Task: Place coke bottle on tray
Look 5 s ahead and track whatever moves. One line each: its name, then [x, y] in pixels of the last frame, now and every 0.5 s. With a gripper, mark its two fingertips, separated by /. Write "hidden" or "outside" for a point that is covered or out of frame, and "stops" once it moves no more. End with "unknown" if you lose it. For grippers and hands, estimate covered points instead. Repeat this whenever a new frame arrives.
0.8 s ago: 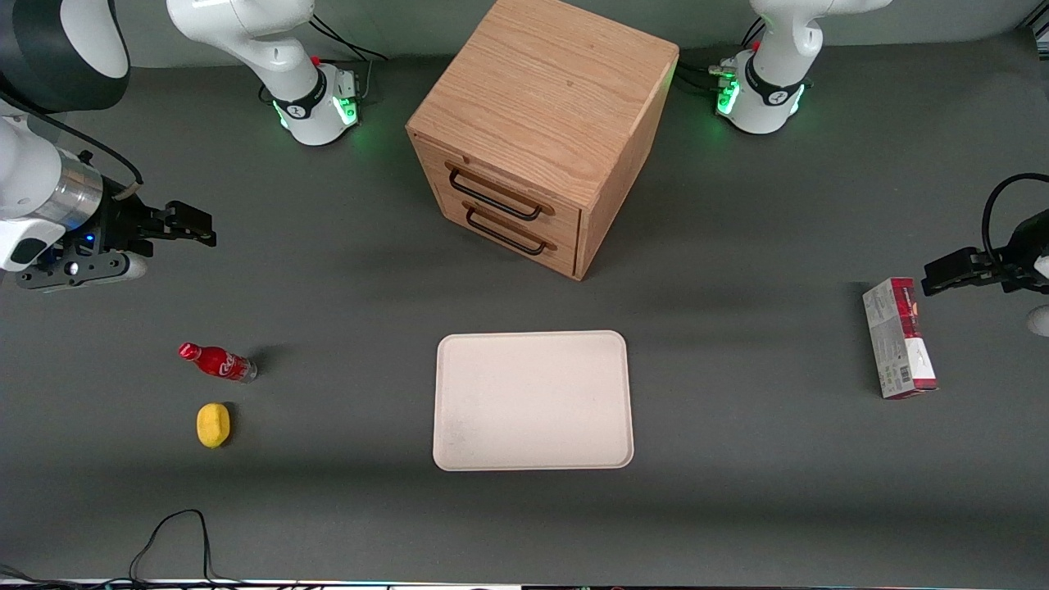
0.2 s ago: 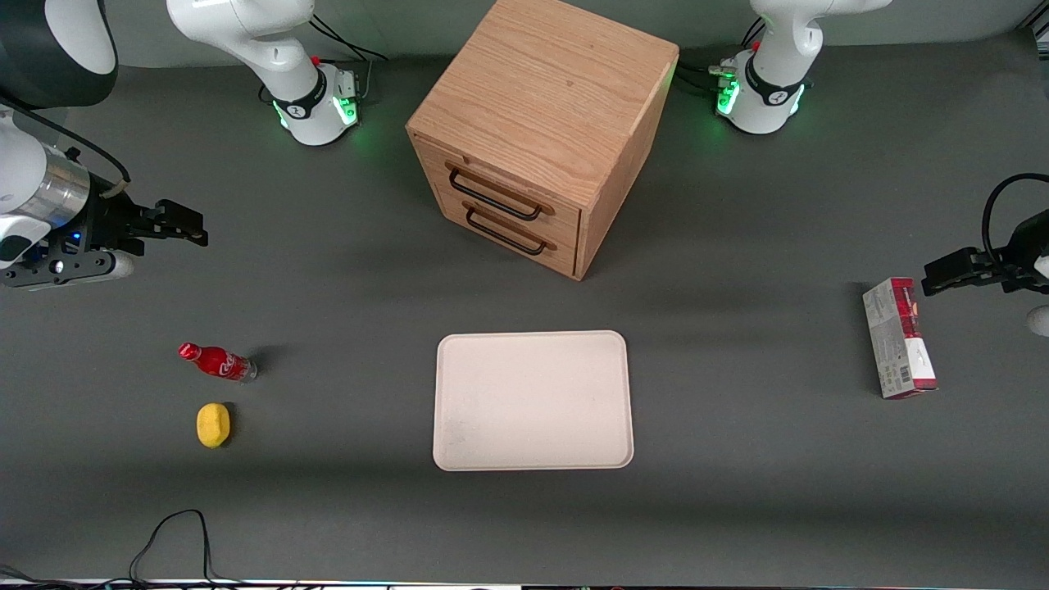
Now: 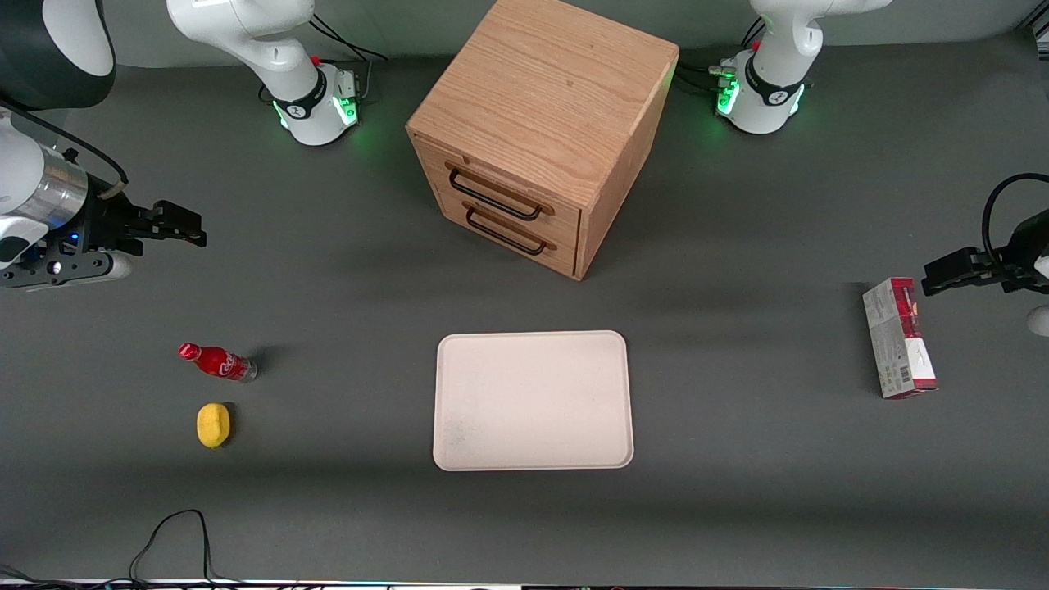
red coke bottle: [220, 362] [220, 362] [220, 362] [220, 362] [220, 362] [220, 362] [220, 362] [220, 362] [219, 362] [208, 352] [170, 319]
gripper: [144, 249]/[202, 240] [125, 250]/[183, 244] [92, 251]/[149, 245] [35, 274]/[94, 267] [91, 321]/[143, 316] [143, 348]/[192, 342] [169, 358]/[216, 352] [174, 356]/[217, 351] [191, 354]/[207, 352] [175, 347]/[191, 345] [103, 291]/[122, 289]

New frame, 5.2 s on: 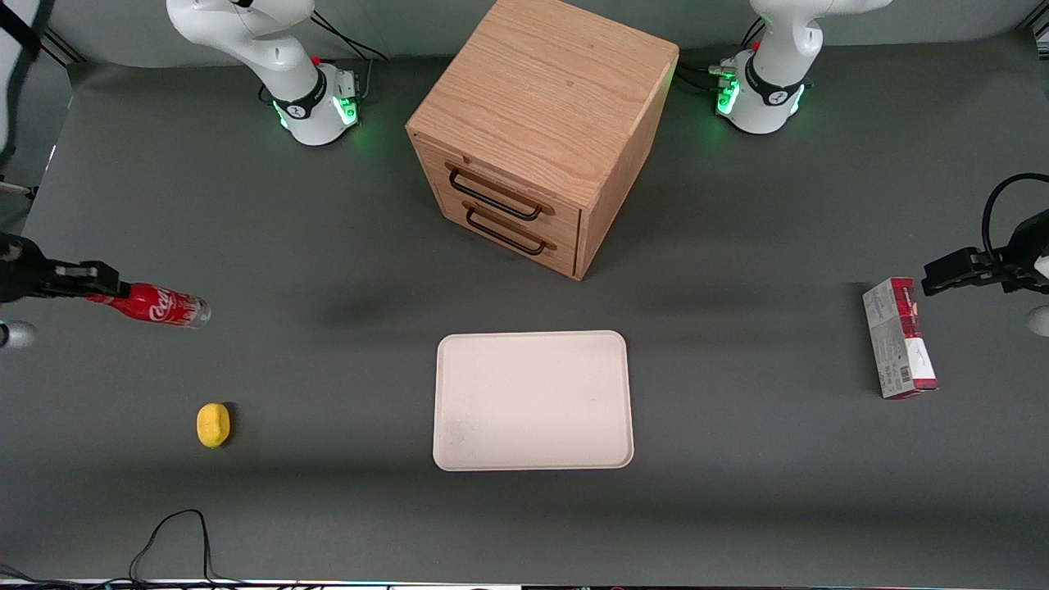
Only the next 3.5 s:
red coke bottle: [154, 305] [318, 366] [406, 410] [433, 431] [443, 434] [452, 431] stops
gripper: [108, 293]/[128, 291] [290, 359]/[308, 363] [383, 399]/[399, 404] [413, 414]/[429, 420] [424, 417]/[439, 423] [427, 415]/[454, 425] [407, 406]/[454, 423] [292, 356]/[348, 363]

